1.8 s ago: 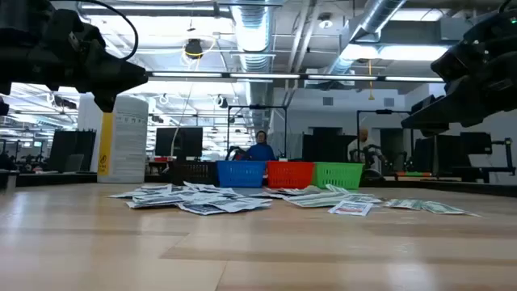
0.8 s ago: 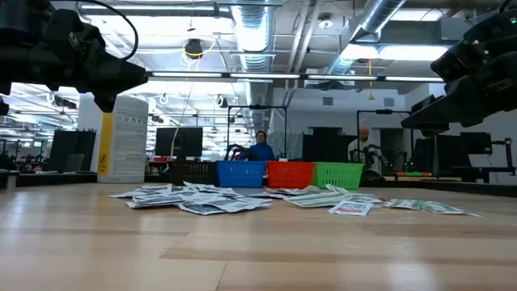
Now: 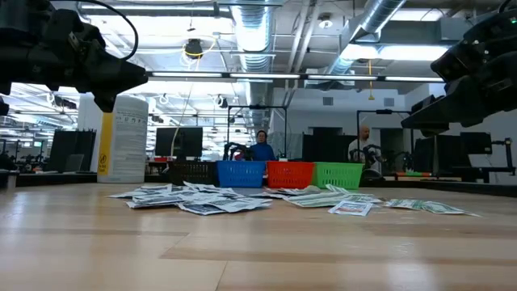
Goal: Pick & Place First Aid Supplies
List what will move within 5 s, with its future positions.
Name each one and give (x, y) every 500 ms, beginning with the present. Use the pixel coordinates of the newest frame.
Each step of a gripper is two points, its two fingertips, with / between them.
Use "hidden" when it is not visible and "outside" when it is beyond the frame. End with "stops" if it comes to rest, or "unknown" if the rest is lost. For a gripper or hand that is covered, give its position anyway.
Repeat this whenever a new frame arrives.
robot's left gripper: (146, 80)/(144, 74) (147, 79)/(145, 72) (148, 65)/(145, 57) (149, 82)/(143, 73) (166, 92)/(163, 85) (166, 91)/(162, 85) (169, 76)/(165, 70) (178, 70)/(177, 68) (181, 91)/(180, 89) stops
robot's right gripper: (412, 120)/(403, 124) (418, 121)/(405, 120) (408, 118)/(398, 117) (385, 81)/(381, 86) (382, 64)/(380, 73) (380, 75)/(382, 83) (385, 76)/(382, 84) (354, 92)/(352, 96) (332, 128)/(328, 129) (331, 163)/(326, 161) (331, 184)/(326, 181)

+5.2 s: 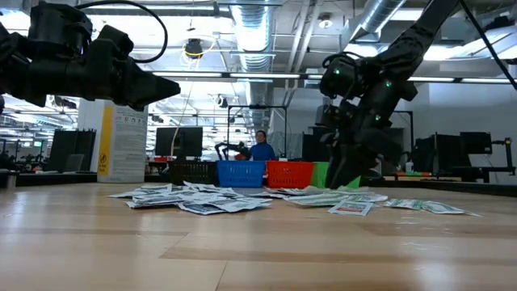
small white first aid packet: (339, 191) (339, 191) (336, 190) (336, 190) (336, 189) (336, 189) (336, 189) (336, 189) (337, 188) (337, 185) (332, 180)
robot's right gripper: (333, 190)/(328, 187) (333, 189)/(327, 186) (331, 188)/(325, 184) (331, 188)/(325, 184) (328, 173)/(323, 170) (332, 178)/(326, 175) (331, 178)/(326, 175) (331, 178)/(326, 175) (332, 200)/(327, 196) (333, 205)/(329, 201) (331, 200)/(330, 200)

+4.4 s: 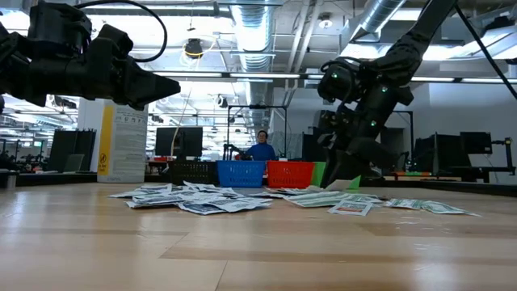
small white first aid packet: (338, 186) (333, 181) (328, 176) (318, 158) (299, 120) (283, 114) (274, 130) (281, 144) (282, 158) (283, 168) (284, 170)
robot's right gripper: (333, 205)/(328, 201) (333, 204)/(331, 203) (327, 173)/(327, 173) (323, 150)/(323, 150) (304, 106)/(304, 106) (290, 104)/(290, 104) (279, 122)/(279, 122) (284, 132)/(284, 132) (285, 152)/(285, 152) (287, 158)/(287, 158) (285, 158)/(285, 157)

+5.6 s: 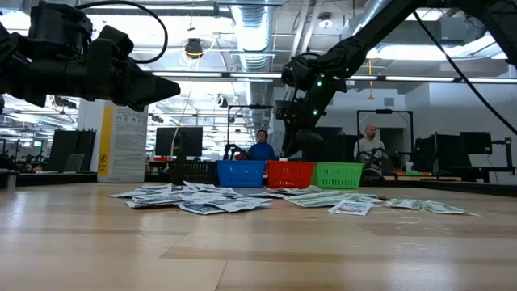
small white first aid packet: (296, 192) (296, 192) (296, 192) (296, 192) (296, 192) (296, 192) (296, 192) (296, 192) (296, 192) (296, 189) (295, 177)
robot's right gripper: (287, 154)/(285, 149) (286, 120)/(284, 119) (305, 143)/(300, 144) (294, 155)/(289, 154) (294, 190)/(289, 187) (294, 185)/(290, 182) (295, 174)/(291, 172) (297, 191)/(293, 188) (299, 197)/(295, 194) (296, 193)/(296, 193) (300, 170)/(300, 170)

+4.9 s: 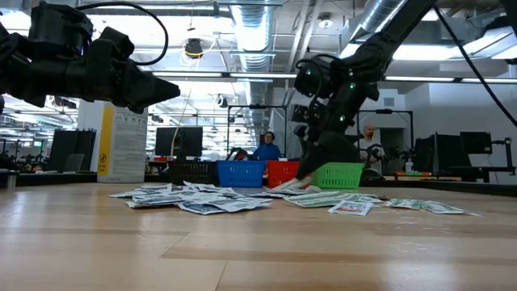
small white first aid packet: (294, 184) (299, 148) (289, 125) (290, 149) (291, 153) (292, 153) hidden hidden hidden hidden hidden
robot's right gripper: (299, 176)/(299, 176) (305, 134)/(305, 134) (295, 110)/(295, 110) (292, 141)/(292, 141) (292, 146)/(292, 146) (291, 145)/(291, 145) (293, 147)/(289, 142) (300, 136)/(298, 131) (306, 122)/(302, 122) (317, 143)/(307, 143) (319, 187)/(308, 186)

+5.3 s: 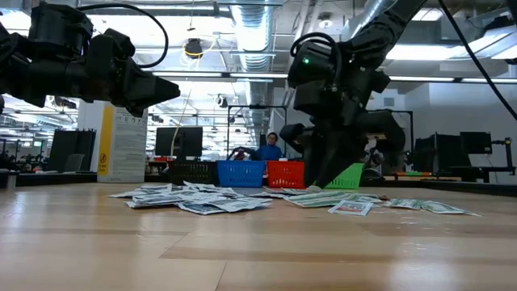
green and white sachet: (325, 196) (325, 196) (326, 194) (328, 193) (335, 187) (324, 167) (297, 141) (288, 132) (293, 132) hidden hidden
robot's right gripper: (318, 186)/(307, 185) (316, 186)/(306, 185) (322, 197)/(311, 195) (319, 197)/(315, 196) (317, 196)/(317, 196) (302, 167)/(302, 166) (275, 139)/(275, 139) (278, 127)/(278, 127) (290, 129)/(290, 129) (292, 130)/(292, 130) (290, 125)/(291, 125)

